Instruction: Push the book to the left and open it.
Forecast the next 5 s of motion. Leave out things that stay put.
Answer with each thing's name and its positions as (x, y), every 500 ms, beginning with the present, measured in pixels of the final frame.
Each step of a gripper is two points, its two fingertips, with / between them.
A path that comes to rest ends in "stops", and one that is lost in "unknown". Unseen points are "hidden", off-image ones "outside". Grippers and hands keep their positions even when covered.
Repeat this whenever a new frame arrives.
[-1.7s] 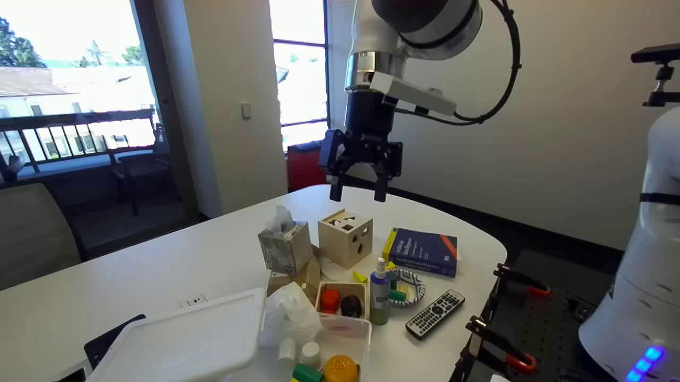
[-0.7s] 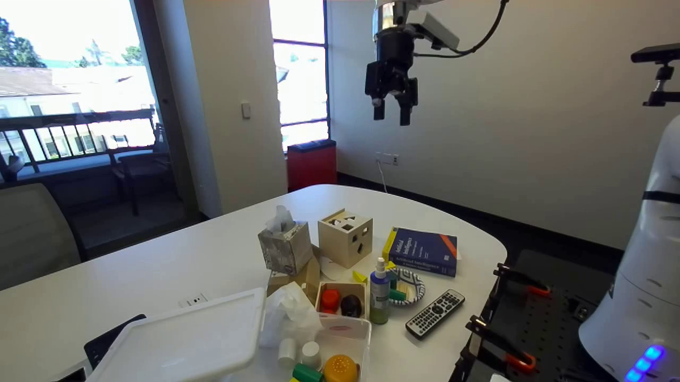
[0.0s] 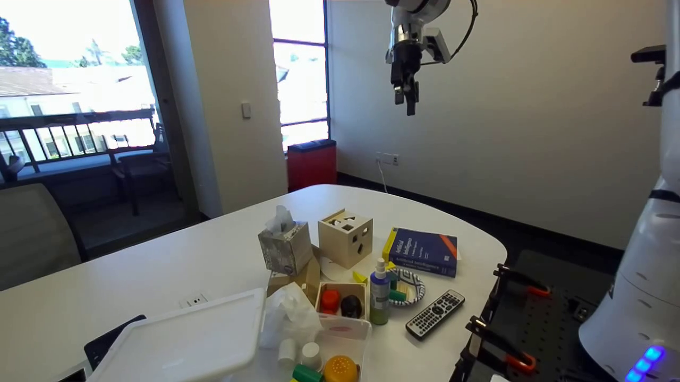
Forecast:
gripper: (410, 116)/(400, 105) (412, 136)/(401, 126) (424, 165)/(411, 159) (431, 198)/(418, 193) (438, 217)/(424, 213) (444, 223)/(430, 219) (449, 231)/(434, 227) (454, 234)/(437, 230) stops

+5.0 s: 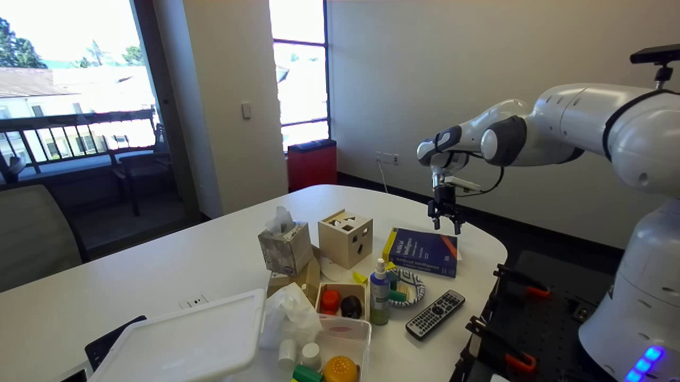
gripper: (457, 235)/(439, 230) (454, 231)/(436, 226) (441, 228)/(424, 225) (430, 229)/(415, 226) (431, 235)/(415, 232) stops

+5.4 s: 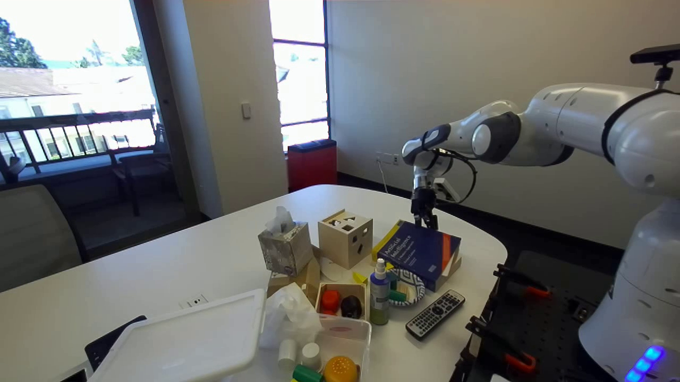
gripper: (431, 239)/(419, 229) (429, 238)/(419, 227) (424, 238)/(416, 226) (420, 238)/(412, 227) (419, 237)/(413, 226) (420, 237)/(415, 225) (424, 239)/(420, 226) (426, 239)/(424, 225) (426, 242)/(428, 226) (426, 250)/(431, 233) (430, 257)/(436, 238)

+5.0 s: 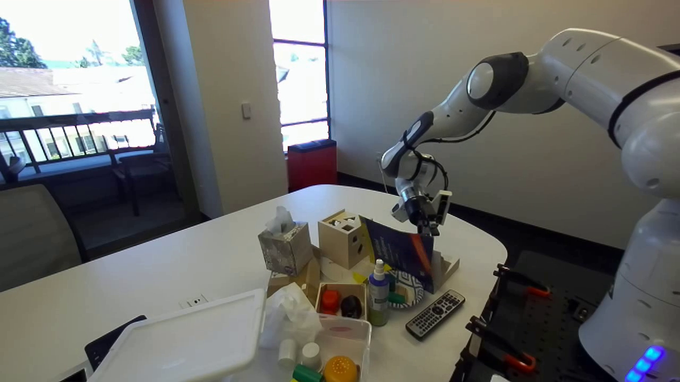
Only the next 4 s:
blue textbook: (409, 259) (405, 265) (405, 266) stops
gripper: (430, 257)/(436, 238) (433, 267)/(439, 247) (433, 275)/(438, 256) (424, 279)/(428, 262) (407, 288)/(408, 280) (399, 286)/(399, 281) (396, 280)/(392, 275) (391, 266)/(381, 263) (389, 224)/(375, 221)

